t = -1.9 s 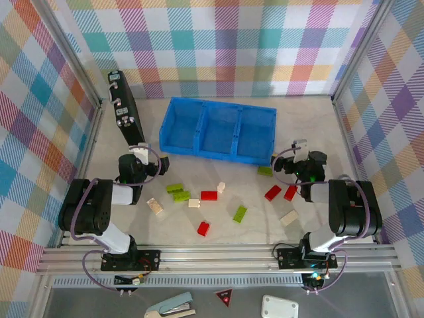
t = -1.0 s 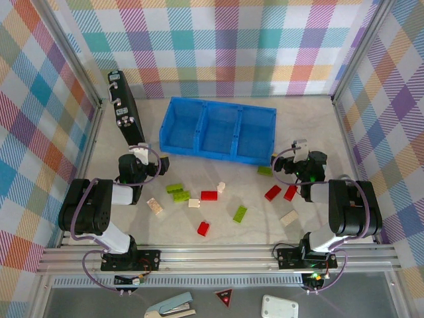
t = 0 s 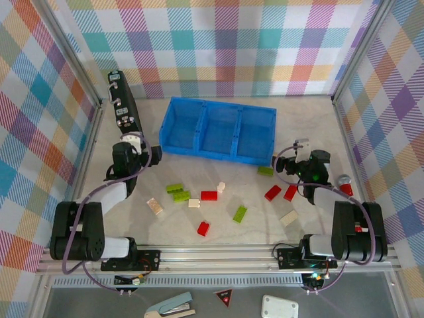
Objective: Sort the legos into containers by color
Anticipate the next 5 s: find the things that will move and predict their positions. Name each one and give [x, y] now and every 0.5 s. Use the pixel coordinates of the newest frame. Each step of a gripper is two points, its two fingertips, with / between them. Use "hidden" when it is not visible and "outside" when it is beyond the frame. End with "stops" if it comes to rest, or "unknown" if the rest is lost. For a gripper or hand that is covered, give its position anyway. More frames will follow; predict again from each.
red lego brick: [291, 192] [291, 192] [291, 192] [291, 192] [291, 192] [291, 192] [291, 192] [291, 192] [290, 193] [291, 185] [279, 168]
robot's left gripper: [134, 147]/[156, 147] [129, 142]/[152, 138] [132, 155]/[154, 150] [128, 158]/[151, 152] stops
robot's right gripper: [274, 156]/[294, 152] [272, 159]/[291, 158] [279, 169]/[295, 174] [284, 184]/[299, 195] [293, 200]/[304, 213] [289, 206]/[300, 217] [286, 198]/[298, 206] [284, 193]/[297, 199] [284, 191]/[294, 196] [287, 192]/[294, 195] [278, 162]/[285, 164]

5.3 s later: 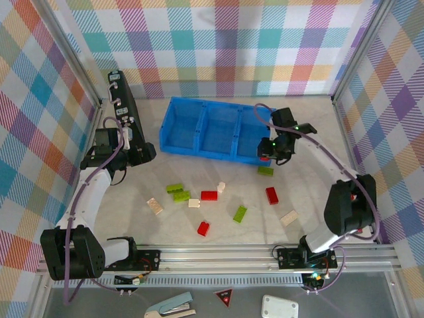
blue three-compartment bin: [218, 131] [220, 130] [229, 129] stops
red lego brick: [266, 154] [271, 152] [278, 140] [269, 134] [263, 132] stops
robot's right gripper: [261, 154]/[268, 155] [267, 153]/[274, 152] [275, 142]/[282, 141] [264, 135]/[270, 135] [260, 135]/[266, 134] [259, 136]/[267, 136] [260, 126]/[269, 126] [261, 146]/[272, 145] [271, 172]/[283, 172] [281, 196]/[293, 200] [287, 207]/[299, 216]

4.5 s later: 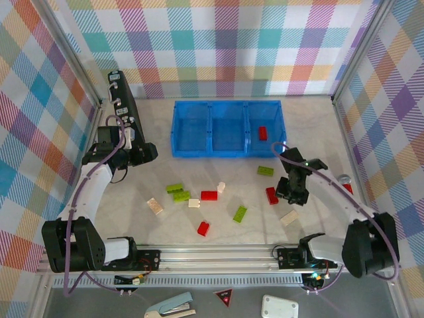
long cream lego brick: [289, 218] [289, 218] [289, 218] [289, 218] [289, 218] [290, 216] hidden hidden hidden [238, 134] [231, 134]
robot's right gripper: [281, 196]/[293, 200] [287, 207]/[299, 216] [286, 214]/[297, 223] [284, 214]/[294, 223] [283, 215]/[292, 223] [286, 214]/[293, 220] [290, 204]/[297, 209] [288, 176]/[296, 178] [276, 146]/[284, 147] [241, 134]/[248, 134] [226, 132]/[233, 132]

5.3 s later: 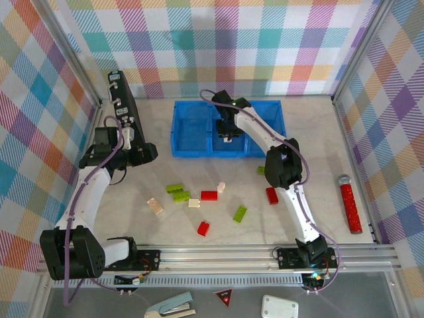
green lego brick: [175, 188] [175, 188] [175, 188] [175, 188] [175, 188] [175, 188] [175, 188] [175, 187] [178, 180] [181, 172] [184, 163]
robot's left gripper: [133, 158]/[153, 152] [133, 158]/[153, 152] [133, 158]/[153, 152] [134, 159]/[154, 153] [146, 164]/[167, 160] [156, 178]/[178, 176] [162, 187]/[185, 187] [167, 188]/[184, 186] [168, 187]/[183, 186] [172, 167]/[187, 166] [182, 145]/[195, 145]
robot's right gripper: [224, 135]/[231, 135] [225, 138]/[232, 138] [223, 135]/[233, 135] [225, 127]/[236, 126] [240, 153]/[251, 153] [254, 177]/[267, 177] [259, 186]/[272, 186] [260, 186]/[273, 186] [261, 185]/[274, 185] [265, 186]/[278, 186] [271, 186]/[285, 186]

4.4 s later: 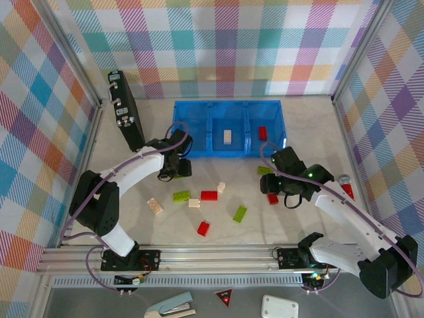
green lego brick: [180, 174] [184, 165] [187, 156] [191, 146] [192, 147] [192, 147] hidden [192, 147] stops
robot's left gripper: [171, 174]/[185, 173] [181, 146]/[195, 146] [184, 139]/[197, 139] [183, 146]/[196, 147] [184, 147]/[199, 147] [183, 132]/[199, 132] [179, 145]/[197, 145] [176, 161]/[194, 162] [174, 184]/[193, 184] [173, 195]/[193, 194] [173, 199]/[190, 198]
robot's right gripper: [265, 186]/[278, 186] [270, 186]/[284, 186] [273, 186]/[287, 186] [273, 187]/[287, 187] [273, 187]/[287, 187] [272, 187]/[286, 187] [271, 188]/[285, 188] stops

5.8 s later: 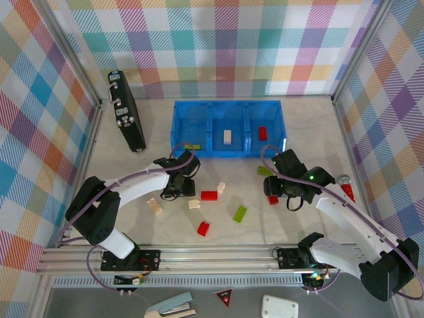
robot's left gripper: [174, 193]/[189, 192] [174, 168]/[189, 167] [178, 139]/[192, 139] [183, 132]/[196, 132] [186, 141]/[199, 141] [187, 140]/[201, 140] [187, 140]/[201, 140] [183, 131]/[199, 131] [163, 145]/[179, 143] [148, 160]/[166, 160] [146, 158]/[164, 159]
robot's right gripper: [269, 187]/[282, 187] [269, 187]/[282, 186] [270, 187]/[283, 186] [271, 187]/[284, 186] [270, 188]/[284, 188] [270, 189]/[284, 188] [271, 189]/[285, 188] [267, 185]/[281, 184] [248, 180]/[261, 178] [224, 187]/[234, 180] [216, 186]/[224, 177]

